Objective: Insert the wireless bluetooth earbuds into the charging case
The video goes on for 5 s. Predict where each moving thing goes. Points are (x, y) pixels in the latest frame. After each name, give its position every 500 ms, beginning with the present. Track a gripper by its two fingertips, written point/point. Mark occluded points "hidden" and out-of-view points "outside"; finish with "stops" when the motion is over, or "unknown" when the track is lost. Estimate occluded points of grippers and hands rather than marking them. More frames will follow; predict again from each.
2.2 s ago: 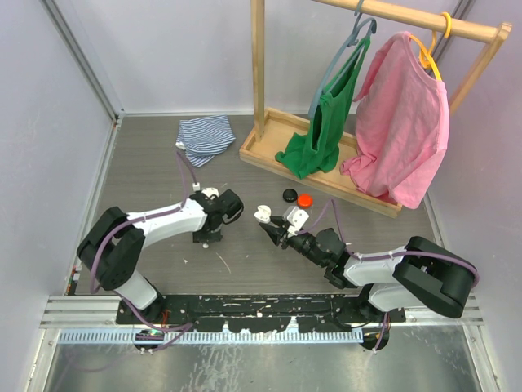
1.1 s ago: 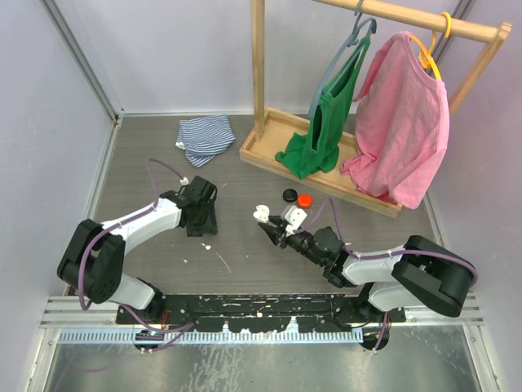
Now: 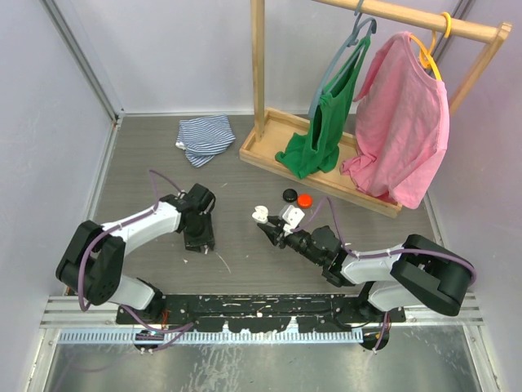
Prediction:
white wireless earbud: (206, 249) (206, 247) (207, 248) (207, 246) (210, 230) (224, 218) (241, 211) (254, 209) (258, 211) stops
robot's left gripper: (201, 250)/(212, 248) (202, 246)/(211, 244) (204, 245)/(211, 245) (206, 245)/(210, 245) (206, 225)/(210, 223) (224, 209)/(228, 207) (238, 202)/(242, 201) (250, 202)/(253, 201) (253, 205)/(257, 204) stops

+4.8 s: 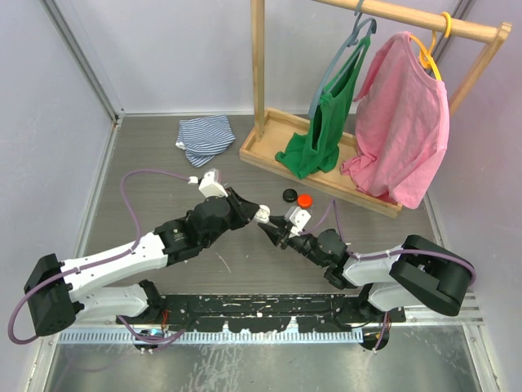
white round charging case: (262, 214) (263, 214) (263, 214) (259, 216) (248, 214) (248, 212) (249, 210) (259, 210) (270, 209) (279, 209) (284, 209)
white wireless earbud: (259, 212) (260, 212) (261, 213) (257, 216) (245, 214) hidden hidden hidden hidden hidden hidden
robot's left gripper: (253, 207)/(257, 206) (255, 209)/(258, 208) (246, 213)/(259, 208) (226, 208)/(249, 203) (226, 207)/(243, 202) (241, 205)/(250, 201) (248, 202)/(252, 199) (243, 202)/(247, 203) (183, 195)/(210, 195) (140, 206)/(174, 203) (131, 207)/(165, 202)
robot's right gripper: (259, 222)/(264, 216) (259, 222)/(264, 216) (259, 223)/(264, 216) (257, 225)/(261, 219) (246, 224)/(250, 216) (245, 222)/(247, 214) (247, 218)/(248, 211) (249, 218)/(250, 211) (263, 214)/(267, 210) (280, 216)/(285, 215) (288, 213)/(293, 214)

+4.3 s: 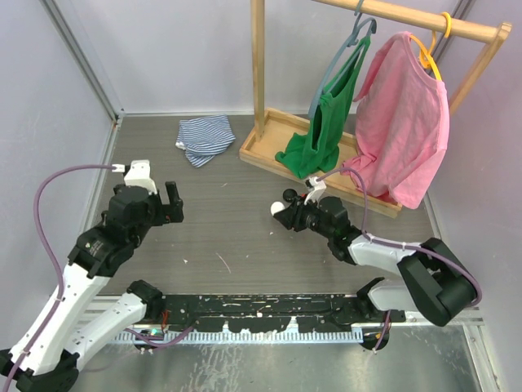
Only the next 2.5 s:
white round charging case: (277, 209) (282, 209) (288, 210) (293, 210) stops
robot's left gripper: (149, 202)/(182, 200) (132, 207)/(166, 202) (129, 207)/(162, 201) (132, 208)/(165, 202) (118, 212)/(150, 206) (115, 216)/(146, 209)
robot's right gripper: (276, 215)/(281, 213) (285, 216)/(291, 217) (284, 208)/(297, 212) (292, 211)/(315, 215) (347, 190)/(378, 194) (372, 195)/(407, 201)

